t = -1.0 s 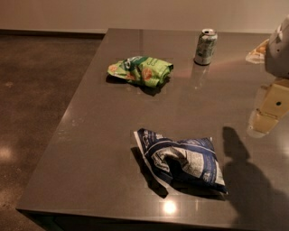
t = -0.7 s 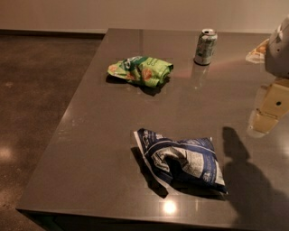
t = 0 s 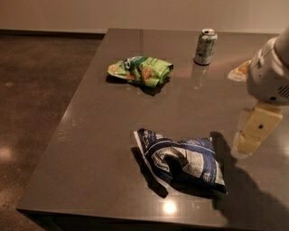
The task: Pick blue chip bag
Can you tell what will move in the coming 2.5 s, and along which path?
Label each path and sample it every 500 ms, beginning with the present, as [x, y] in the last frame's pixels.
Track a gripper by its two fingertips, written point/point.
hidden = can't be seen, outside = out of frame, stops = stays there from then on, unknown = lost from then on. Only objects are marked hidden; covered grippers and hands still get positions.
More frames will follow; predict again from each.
blue chip bag: [179, 162] [179, 162] [179, 162] [178, 160] [176, 157] [188, 133]
robot gripper: [238, 155]/[229, 77] [222, 176]/[208, 97] [212, 191]/[192, 113] [201, 188]/[187, 126] [192, 171]/[189, 138] [201, 145]/[201, 117]

